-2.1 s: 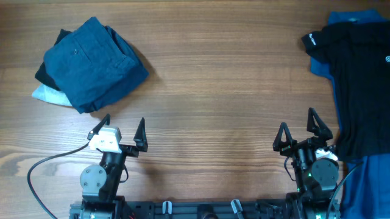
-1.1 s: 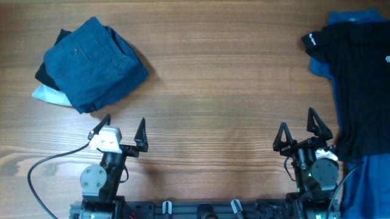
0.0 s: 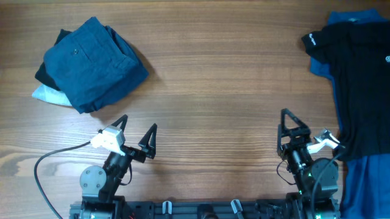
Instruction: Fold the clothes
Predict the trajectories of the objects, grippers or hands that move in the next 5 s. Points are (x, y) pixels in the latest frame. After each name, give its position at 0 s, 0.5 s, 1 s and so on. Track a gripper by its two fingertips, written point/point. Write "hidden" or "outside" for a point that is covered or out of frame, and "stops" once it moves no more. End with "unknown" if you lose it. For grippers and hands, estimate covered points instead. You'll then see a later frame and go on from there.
black polo shirt with white logo: (363, 84) (363, 84) (363, 84) (363, 84) (363, 84) (364, 84) (339, 87) (288, 97) (269, 102) (262, 101) (244, 99)
robot's left gripper: (127, 115)/(155, 124) (130, 116)/(157, 126) (110, 111)/(141, 107) (122, 100)/(151, 93) stops
robot's right gripper: (282, 111)/(281, 124) (257, 122)/(277, 119) (249, 98)/(274, 104) (300, 28)/(325, 42) (302, 28)/(323, 43) (315, 48)/(315, 48) (282, 20)/(282, 20) (170, 94)/(184, 87) (235, 43)/(251, 48) (232, 59)/(232, 59) (154, 64)/(157, 65)

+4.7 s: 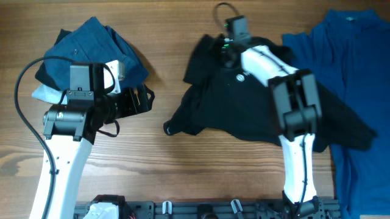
black polo shirt with white logo: (259, 100) (236, 99) (236, 99) (236, 99) (236, 99) (236, 99) (232, 94) (225, 90) stops
folded dark blue shorts: (94, 65) (94, 65) (94, 65) (94, 65) (94, 65) (94, 65) (94, 65) (94, 65) (94, 65) (91, 68) (79, 70)
folded plain black garment: (70, 64) (70, 64) (70, 64) (70, 64) (70, 64) (70, 64) (70, 64) (70, 64) (70, 64) (68, 64) (55, 69)
folded pale blue garment: (62, 88) (62, 88) (62, 88) (62, 88) (62, 88) (62, 88) (62, 88) (62, 88) (62, 88) (60, 89) (49, 94)
robot's left gripper: (125, 101)/(153, 95) (126, 100)/(153, 94) (135, 94)/(154, 91) (135, 94)/(156, 91) (133, 94)/(158, 90) (133, 93)/(158, 89) (133, 93)/(158, 89) (135, 90)/(156, 87) (111, 64)/(111, 64) (90, 75)/(90, 75) (58, 83)/(58, 82)
robot's right gripper: (206, 51)/(206, 51) (176, 52)/(182, 54) (296, 53)/(299, 55) (316, 68)/(318, 70) (341, 52)/(346, 59) (261, 68)/(261, 69) (236, 47)/(236, 47) (221, 32)/(228, 39) (268, 38)/(278, 43) (264, 56)/(274, 61) (262, 57)/(274, 62)

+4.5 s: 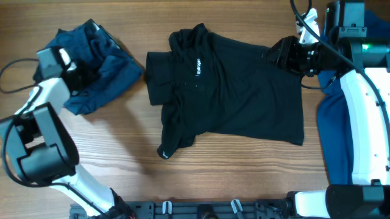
black polo shirt with white logo: (225, 90) (225, 90) (225, 90) (225, 90) (218, 89) (208, 89) (206, 89) (206, 89) (205, 88) (206, 88) (208, 84)
folded dark blue shorts: (91, 68) (79, 70) (66, 73) (54, 75) stops
folded plain black garment: (68, 64) (55, 69) (42, 74) (29, 78) stops
folded pale blue garment: (60, 89) (49, 94) (38, 99) (27, 104) stops
robot's left gripper: (90, 75)/(90, 75) (58, 83)/(58, 82) (73, 66)/(95, 54) (166, 103)/(176, 102) (141, 104)/(141, 104) (123, 105)/(123, 105) (121, 97)/(137, 90) (136, 121)/(155, 117) (142, 145)/(159, 139) (158, 154)/(158, 154) (145, 105)/(145, 105)
robot's right gripper: (264, 56)/(274, 61) (262, 57)/(274, 62) (276, 61)/(294, 67) (278, 60)/(299, 68) (277, 62)/(299, 70) (275, 107)/(294, 115) (264, 122)/(285, 133) (262, 144)/(275, 155) (274, 138)/(274, 139) (278, 137)/(278, 137) (276, 113)/(276, 113)

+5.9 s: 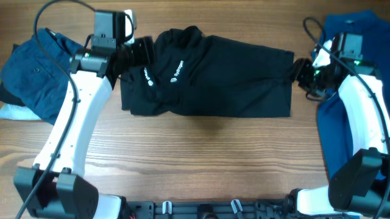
black polo shirt with white logo: (206, 77) (206, 77) (206, 77) (206, 77) (205, 78) (205, 81) (205, 82) (202, 88) (200, 91) (204, 89) (210, 87)
robot's left gripper: (132, 50)/(155, 47) (169, 38)/(183, 37) (174, 43)/(182, 42) (169, 37)/(169, 37) (153, 47)/(153, 47) (153, 45)/(153, 45) (152, 48)/(152, 48) (140, 64)/(140, 64) (125, 74)/(144, 74) (122, 71)/(147, 70) (122, 66)/(149, 66)
robot's right gripper: (285, 73)/(299, 83) (283, 74)/(298, 85) (283, 75)/(298, 85) (285, 65)/(300, 75) (278, 51)/(290, 60) (280, 52)/(288, 57) (281, 60)/(281, 60) (291, 71)/(291, 71) (290, 91)/(308, 99) (278, 97)/(290, 103) (300, 86)/(300, 86)

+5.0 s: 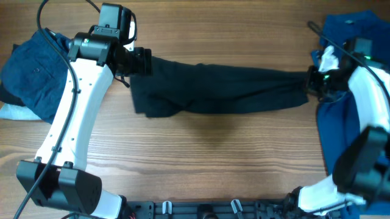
black polo shirt with white logo: (210, 87) (211, 87) (203, 88) (204, 88) (197, 92) (186, 95) (184, 94) (186, 94) (134, 72) (81, 55) (50, 72)
robot's left gripper: (122, 66)/(149, 66) (121, 61)/(150, 61) (122, 73)/(153, 69) (148, 94)/(171, 85) (166, 99)/(166, 99) (169, 72)/(169, 72) (175, 78)/(204, 81) (156, 90)/(179, 84) (186, 100)/(187, 100) (78, 54)/(79, 53) (18, 91)/(35, 67)
robot's right gripper: (300, 86)/(300, 86) (241, 82)/(242, 82) (225, 81)/(242, 82) (242, 80)/(260, 83) stops

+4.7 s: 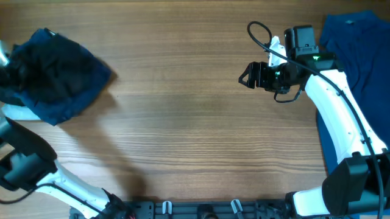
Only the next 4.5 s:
robot's left gripper: (36, 77)/(43, 69) (12, 61)/(38, 39) (118, 74)/(159, 78) (119, 73)/(161, 77) (119, 73)/(161, 77) (119, 73)/(161, 77) (119, 73)/(161, 77) (121, 26)/(164, 26) (83, 90)/(122, 88) (104, 119)/(136, 120)
robot's right gripper: (241, 80)/(261, 84) (243, 70)/(262, 74) (263, 74)/(296, 66) (260, 76)/(292, 70) (283, 123)/(319, 120) (270, 119)/(299, 119) stops

